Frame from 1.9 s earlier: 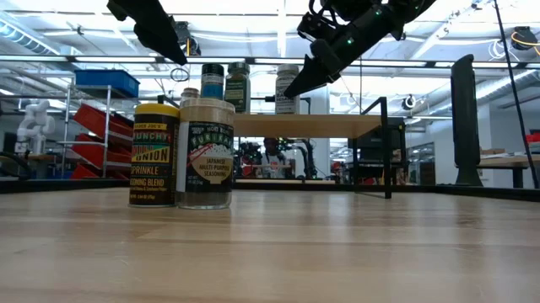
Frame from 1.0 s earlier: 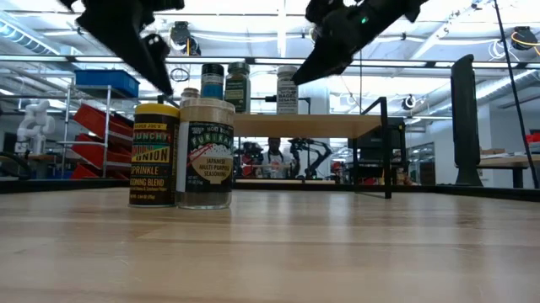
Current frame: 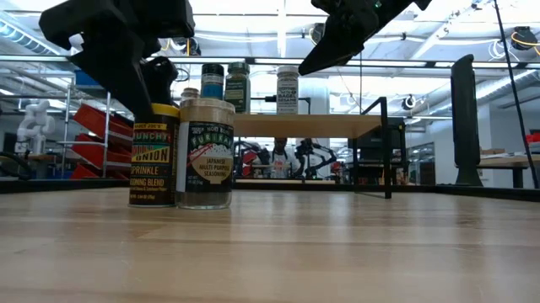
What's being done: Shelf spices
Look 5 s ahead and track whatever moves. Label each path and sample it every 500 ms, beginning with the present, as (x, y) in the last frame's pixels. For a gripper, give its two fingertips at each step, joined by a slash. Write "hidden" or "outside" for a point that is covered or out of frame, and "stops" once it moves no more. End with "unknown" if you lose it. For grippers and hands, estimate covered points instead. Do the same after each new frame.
yellow-lidded onion seasoning jar: (154, 156) (152, 129) (149, 103) (167, 81) (198, 62) (229, 43) (240, 36) (249, 31) (256, 32) (260, 37) (262, 37)
furikake seasoning glass jar: (206, 154) (206, 154) (206, 154) (215, 155) (231, 156) (246, 157) stops
robot's left gripper: (172, 128)/(151, 122) (170, 127)/(152, 123) (156, 102)/(136, 91) (199, 35)/(187, 16) (212, 23)/(204, 3) (230, 28)/(231, 12) (240, 21)/(240, 3) (248, 15)/outside (258, 28)/(261, 11) (259, 27)/(261, 10) (261, 21)/(263, 3)
robot's right gripper: (301, 71)/(301, 73) (301, 71)/(301, 74) (301, 71)/(301, 73) (296, 47)/(297, 51) outside/(274, 13) outside/(265, 19) (252, 12)/(256, 36) (249, 5)/(252, 32) (251, 10)/(253, 34) (255, 16)/(256, 41) (254, 18)/(255, 38)

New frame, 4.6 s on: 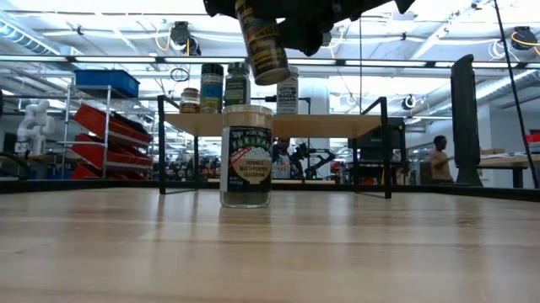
yellow-lidded onion seasoning jar: (261, 38) (262, 36) (263, 35) (273, 32) (306, 22) (317, 56) (315, 76) (312, 86) (312, 91) stops
robot's left gripper: (260, 24)/(262, 7) (261, 21)/(263, 3) (261, 20)/(263, 1) outside outside outside stops
robot's right gripper: (255, 16)/(256, 41) (254, 20)/(255, 39) (254, 23)/(255, 38) (262, 21)/(263, 35) (299, 9)/(300, 21) (310, 47)/(310, 56) (313, 63)/(314, 70) (303, 81)/(305, 87) (305, 85)/(306, 91) (309, 70)/(311, 78) (335, 77)/(339, 85)

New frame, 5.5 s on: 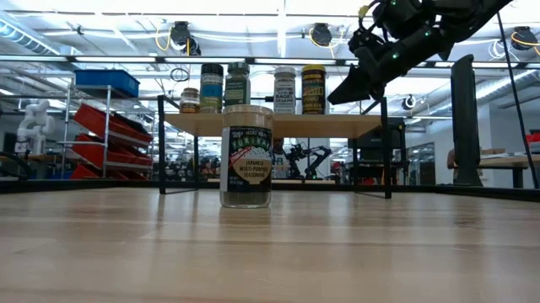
robot's left gripper: outside outside outside (239, 25)/outside (249, 101)/(243, 90) (258, 120)/(256, 115) (254, 101)/(249, 89) (251, 106)/(239, 95) (252, 120)/(242, 118) (252, 136)/(243, 138) (252, 140)/(243, 139)
robot's right gripper: (329, 100)/(331, 103) (325, 103)/(326, 104) (329, 90)/(329, 91) (329, 57)/(329, 59) (334, 40)/(333, 43) (337, 37)/(335, 39) (337, 39)/(336, 41) (337, 51)/(333, 59) (337, 53)/(332, 66) stops

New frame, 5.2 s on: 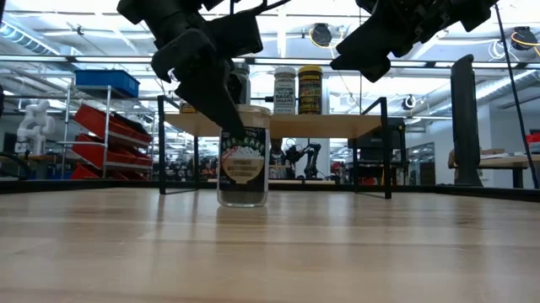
furikake seasoning glass jar: (244, 156) (253, 107) (260, 95) (268, 83) (274, 73) (278, 69) (279, 67) (278, 67) (277, 68) (305, 51) (332, 34)
robot's left gripper: (251, 138)/(242, 136) (256, 97)/(250, 85) (266, 76)/(262, 60) (273, 68)/(271, 50) (275, 65)/(272, 46) (279, 60)/(278, 40) (281, 59)/(280, 38) (281, 58)/(281, 38) (279, 55)/(283, 32) (247, 24)/(251, 3) (224, 54)/(225, 36)
robot's right gripper: (337, 53)/(331, 67) (334, 45)/(327, 63) (294, 50)/(288, 77) (280, 53)/(276, 80) (283, 47)/(273, 76) (278, 55)/(272, 79) (276, 57)/(272, 79) (275, 57)/(271, 74) (275, 57)/(271, 74) (280, 44)/(276, 63) (327, 5)/(322, 22)

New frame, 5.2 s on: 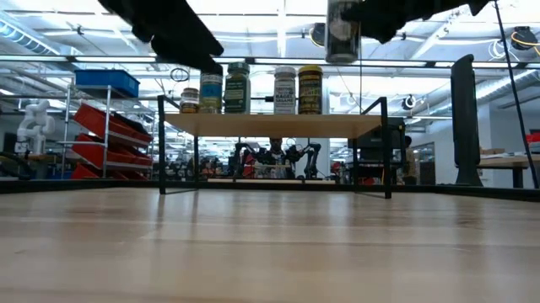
furikake seasoning glass jar: (343, 27) (344, 63) (342, 84) (343, 89) stops
robot's left gripper: (221, 70)/(222, 52) (222, 72)/(224, 55) (223, 72)/(223, 56) (222, 72)/(223, 56) (223, 72)/(222, 54) (223, 72)/(222, 51) (227, 67)/(227, 43) (241, 33)/(243, 1) (240, 17)/outside outside outside
robot's right gripper: (341, 17)/(338, 30) (342, 55)/(341, 65) (339, 80)/(338, 88) (339, 88)/(338, 96) (341, 89)/(340, 97) (348, 72)/(346, 82) (382, 25)/(374, 46) outside/(388, 15) (404, 2)/(403, 4) (408, 10)/(408, 10) (409, 13)/(409, 13)

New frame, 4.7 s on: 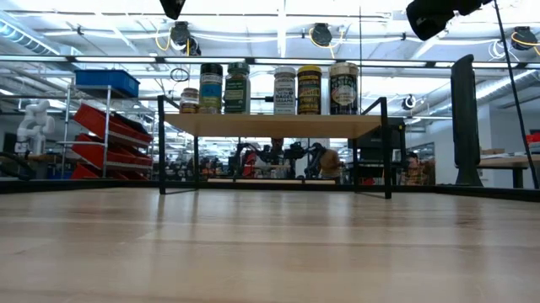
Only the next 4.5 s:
robot's left gripper: outside (224, 6)/(223, 5) (196, 23)/(196, 23) (175, 45)/(175, 45) (166, 67)/(166, 67) (162, 75)/(162, 75) (160, 84)/(160, 84) (148, 85)/(148, 85) (141, 71)/(141, 71) (131, 66)/(131, 66)
robot's right gripper: (408, 11)/(408, 11) (406, 24)/(406, 24) (401, 54)/(401, 54) (398, 87)/(398, 87) (406, 115)/(406, 115) (407, 118)/(407, 118) (413, 133)/(413, 133) (414, 133)/(414, 133) (418, 123)/(418, 123) (425, 112)/(425, 112)

